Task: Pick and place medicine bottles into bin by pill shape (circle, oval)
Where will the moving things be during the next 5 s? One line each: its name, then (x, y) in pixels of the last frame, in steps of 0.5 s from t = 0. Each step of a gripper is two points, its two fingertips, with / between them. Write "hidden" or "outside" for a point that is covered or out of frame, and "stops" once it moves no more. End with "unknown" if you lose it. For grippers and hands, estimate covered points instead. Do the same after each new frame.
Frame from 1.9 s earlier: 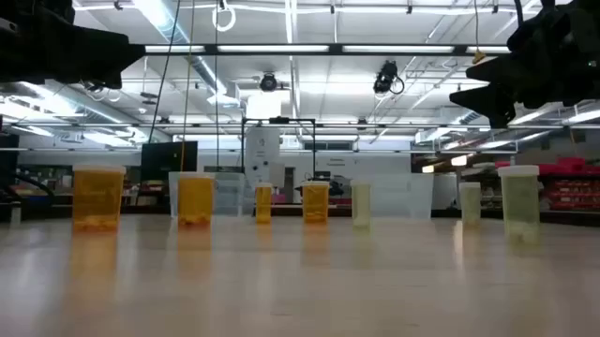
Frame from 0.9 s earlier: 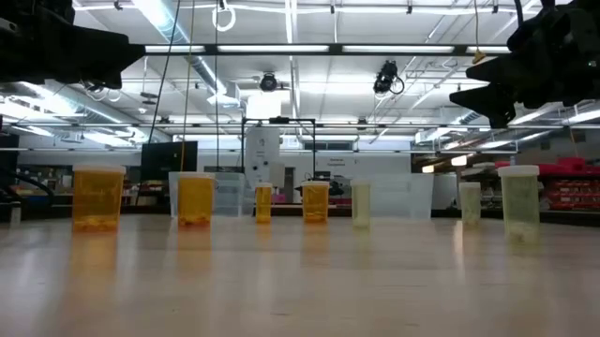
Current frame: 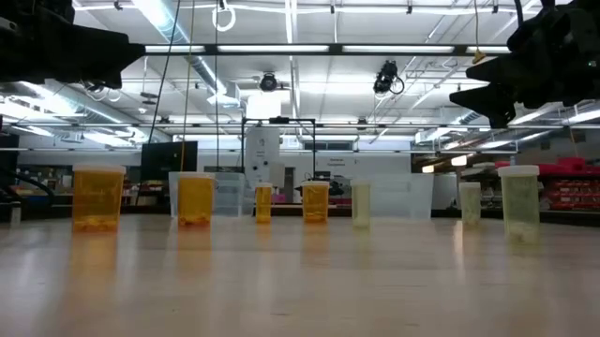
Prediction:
robot's left gripper: (150, 59)/(135, 50) (150, 63)/(135, 43) (144, 79)/(126, 59) (147, 128)/(134, 112) (162, 133)/(153, 121) (169, 127)/(167, 115) (193, 131)/(196, 123) (191, 157)/(199, 146) (173, 170)/(183, 159) (173, 190)/(180, 186) (187, 199)/(194, 197)

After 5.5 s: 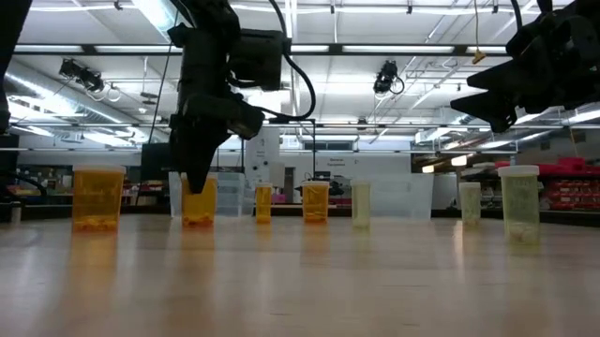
amber pill bottle with white cap: (199, 199) (200, 199) (207, 194) (224, 162) (233, 147) (235, 148) (246, 151) (253, 152) (247, 154) (241, 160) (237, 176)
robot's left gripper: (195, 199)/(202, 197) (196, 199)/(203, 198) (204, 192)/(211, 190) (225, 162)/(232, 156) (230, 146)/(239, 139) (228, 150)/(237, 144) (240, 154)/(249, 148) (248, 155)/(258, 150) (237, 158)/(248, 154) (230, 161)/(241, 159) (227, 181)/(238, 181)

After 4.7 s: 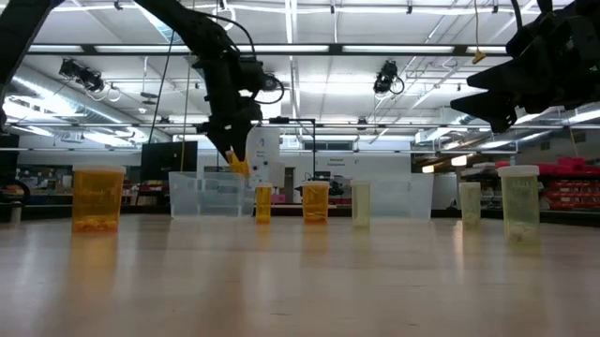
amber pill bottle with white cap: (239, 163) (235, 184) (237, 188) (239, 188) (238, 189) (237, 190) (237, 191) (236, 192) (238, 196) stops
robot's left gripper: (229, 167)/(241, 166) (227, 186)/(238, 187) (231, 187)/(243, 188) (233, 186)/(245, 187) (228, 188)/(241, 189) (231, 186)/(244, 188) (232, 188)/(245, 191) (229, 190)/(242, 193) stops

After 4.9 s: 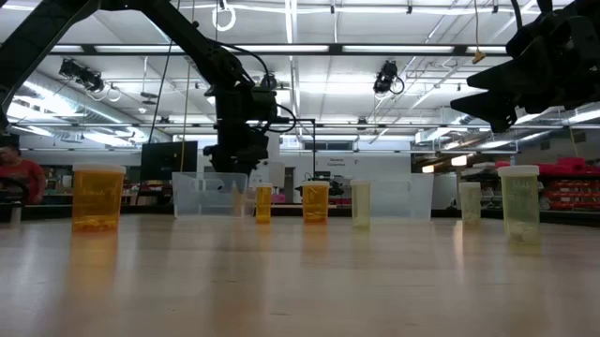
robot's left gripper: (229, 193)/(242, 197) (230, 190)/(239, 195) (233, 189)/(241, 194) (230, 189)/(239, 194) (223, 190)/(233, 195) (223, 175)/(231, 178) (231, 149)/(240, 149) (248, 133)/(257, 132) (272, 131)/(284, 127) (293, 144)/(306, 140) (307, 171)/(319, 167)

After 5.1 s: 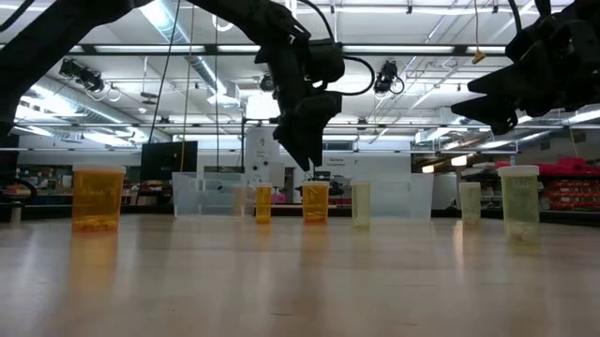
robot's left gripper: (309, 174)/(321, 169) (311, 178)/(326, 170) (312, 187)/(326, 182) (311, 194)/(325, 191) (312, 194)/(325, 191) (312, 194)/(324, 192) (313, 193)/(324, 193) (314, 193)/(324, 193) (315, 193)/(323, 193) (315, 193)/(321, 193) (309, 193)/(315, 193)

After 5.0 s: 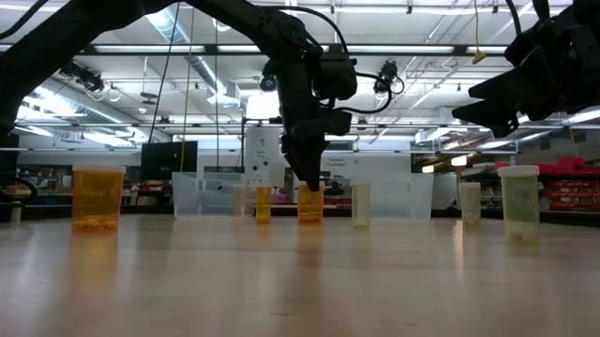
amber pill bottle with white cap: (310, 202) (320, 176) (311, 164) (302, 152) (293, 139) (272, 144) (256, 144) (251, 137) (251, 125) stops
robot's left gripper: (309, 193)/(315, 193) (319, 167)/(325, 165) (322, 139)/(329, 134) (308, 132)/(313, 127) (291, 136)/(296, 132) (270, 141)/(276, 138) (254, 141)/(261, 140) (249, 133)/(257, 132) (248, 118)/(256, 117) (246, 118)/(253, 117) (244, 135)/(251, 134)

